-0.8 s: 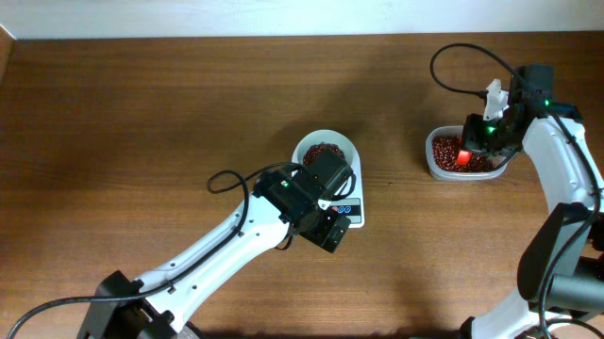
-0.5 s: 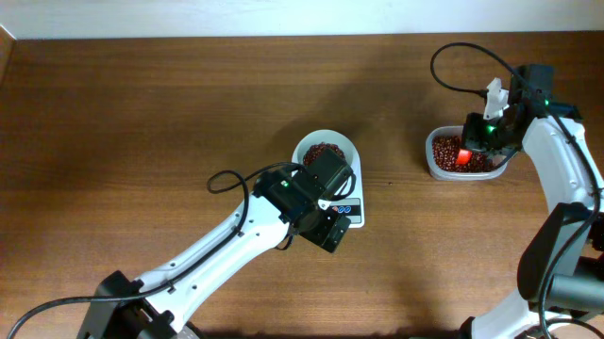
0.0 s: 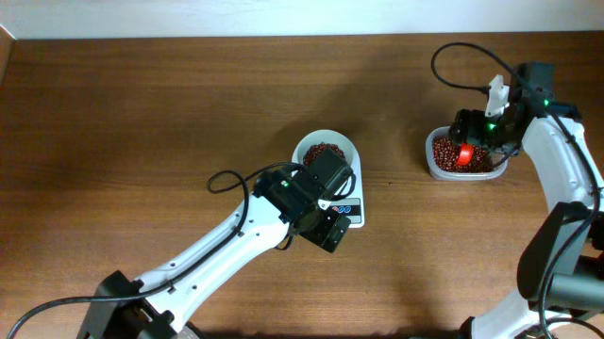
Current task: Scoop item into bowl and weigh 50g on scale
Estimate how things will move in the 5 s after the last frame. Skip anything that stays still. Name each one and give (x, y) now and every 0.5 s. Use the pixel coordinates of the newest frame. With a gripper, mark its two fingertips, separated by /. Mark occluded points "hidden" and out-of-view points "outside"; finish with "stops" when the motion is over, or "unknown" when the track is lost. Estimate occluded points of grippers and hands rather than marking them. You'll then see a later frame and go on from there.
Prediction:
robot's right gripper: (450, 133)/(486, 140) (465, 104)/(510, 112) (465, 104)/(510, 112) (465, 104)/(510, 112) (465, 104)/(510, 112) (465, 104)/(510, 112) (465, 104)/(510, 112) (514, 66)/(580, 73) (444, 157)/(495, 155) (412, 221)/(453, 216) (409, 235)/(450, 229)

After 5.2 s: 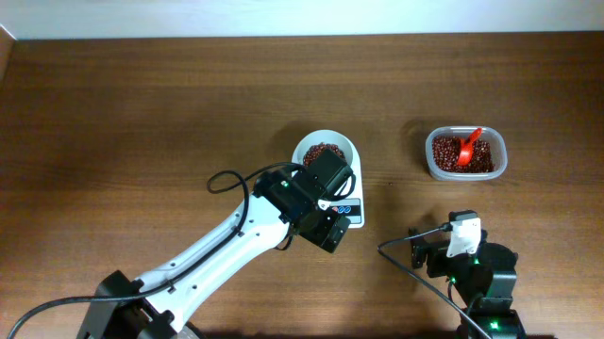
robot's left gripper: (295, 212)/(335, 234) (295, 212)/(335, 234) (295, 212)/(335, 234) (295, 212)/(335, 234) (295, 212)/(335, 234) (268, 185)/(316, 208) (236, 196)/(284, 217) (221, 214)/(265, 240) (232, 202)/(273, 230) (191, 205)/(239, 215) (160, 208)/(210, 210)
robot's right gripper: (412, 231)/(454, 224) (431, 207)/(481, 199) stops

